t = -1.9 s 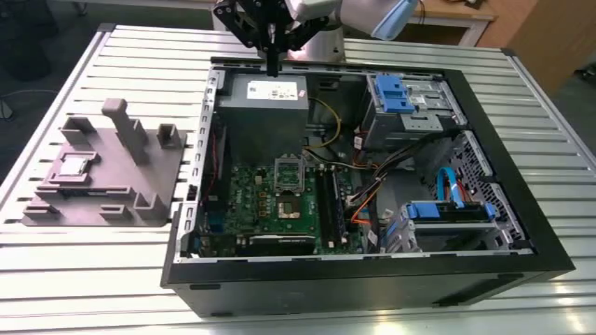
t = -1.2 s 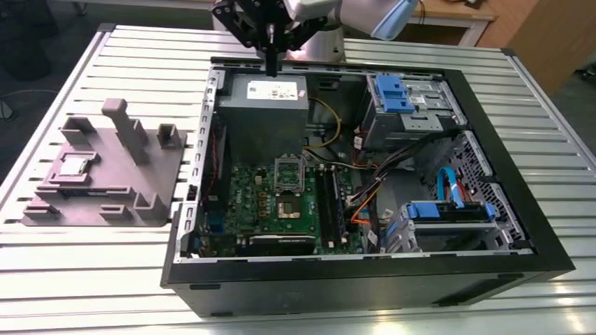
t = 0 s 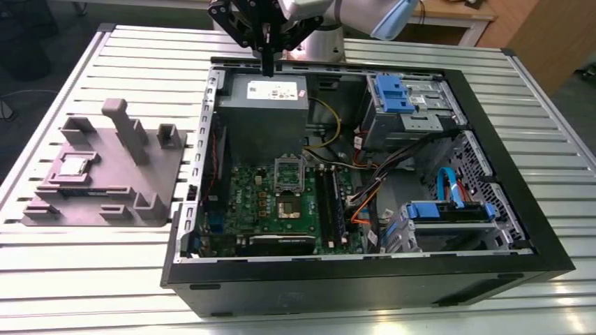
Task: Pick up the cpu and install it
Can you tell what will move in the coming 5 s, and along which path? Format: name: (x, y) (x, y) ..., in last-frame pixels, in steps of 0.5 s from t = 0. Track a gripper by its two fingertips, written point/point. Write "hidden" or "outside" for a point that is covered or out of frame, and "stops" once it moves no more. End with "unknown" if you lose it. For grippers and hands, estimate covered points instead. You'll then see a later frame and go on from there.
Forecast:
gripper: (270, 74)/(269, 74) (269, 74)/(269, 74) (268, 74)/(267, 74) (267, 74)/(266, 74) (260, 74)/(260, 74) (257, 74)/(257, 74) (256, 74)/(255, 74) (255, 74)/(254, 74) stops

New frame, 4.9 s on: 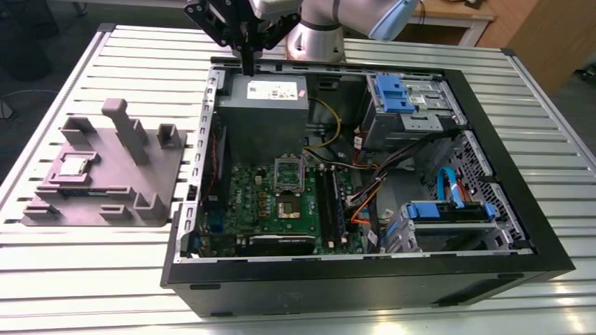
gripper: (251, 74)/(251, 74) (250, 74)/(249, 74) (248, 74)/(248, 74) (247, 74)/(247, 74) (246, 74)/(245, 74) (245, 74)/(245, 74) (244, 74)/(244, 74) (243, 74)/(243, 74) (243, 74)/(242, 74) stops

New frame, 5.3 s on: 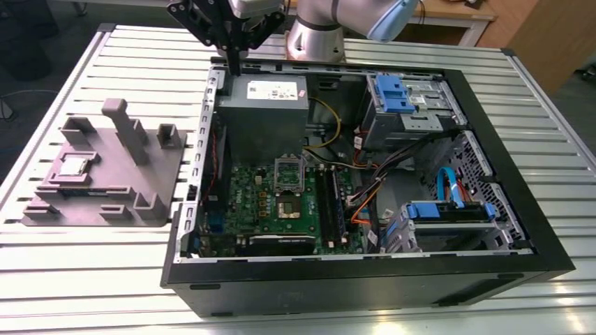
gripper: (238, 74)/(238, 74) (235, 74)/(235, 74) (235, 74)/(234, 74) (233, 74)/(233, 74) (231, 74)/(231, 74) (230, 74)/(229, 74) (229, 74)/(228, 74) (226, 74)/(225, 74) (225, 74)/(224, 74) (221, 73)/(220, 73) (220, 73)/(219, 73)

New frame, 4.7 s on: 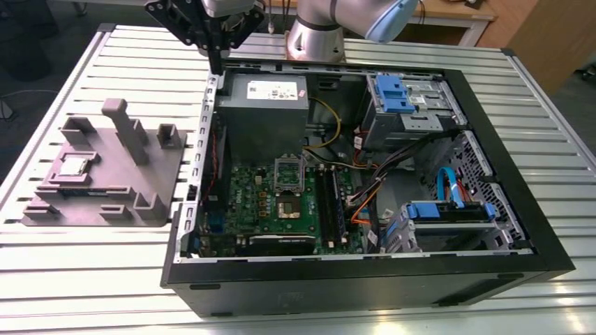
gripper: (221, 73)/(220, 73) (219, 73)/(219, 73) (217, 74)/(216, 74) (210, 74)/(209, 74) (208, 74)/(208, 74) (207, 74)/(206, 74) (206, 74)/(205, 74) (203, 74)/(202, 74) stops

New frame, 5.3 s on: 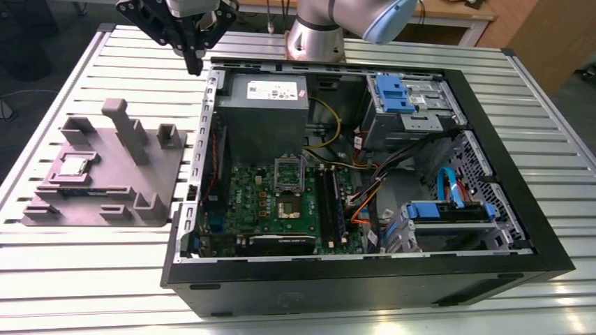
gripper: (198, 74)/(198, 74) (197, 74)/(196, 74) (195, 74)/(194, 74) (193, 74)/(193, 74) (191, 74)/(191, 74) (189, 74)/(189, 74) (187, 74)/(187, 74) (185, 74)/(185, 74) (184, 74)/(183, 74) stops

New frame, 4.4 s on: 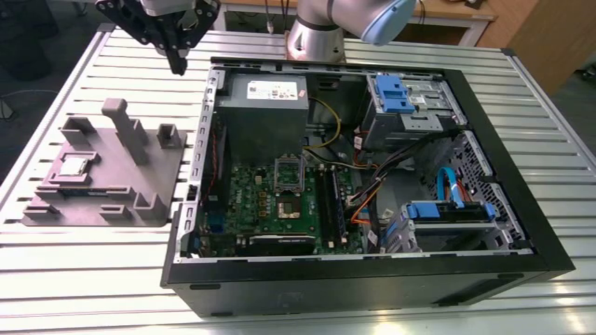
gripper: (182, 74)/(182, 74) (181, 74)/(180, 74) (179, 74)/(179, 74) (177, 74)/(177, 74) (175, 74)/(175, 74) (173, 73)/(173, 73) (172, 73)/(172, 73) stops

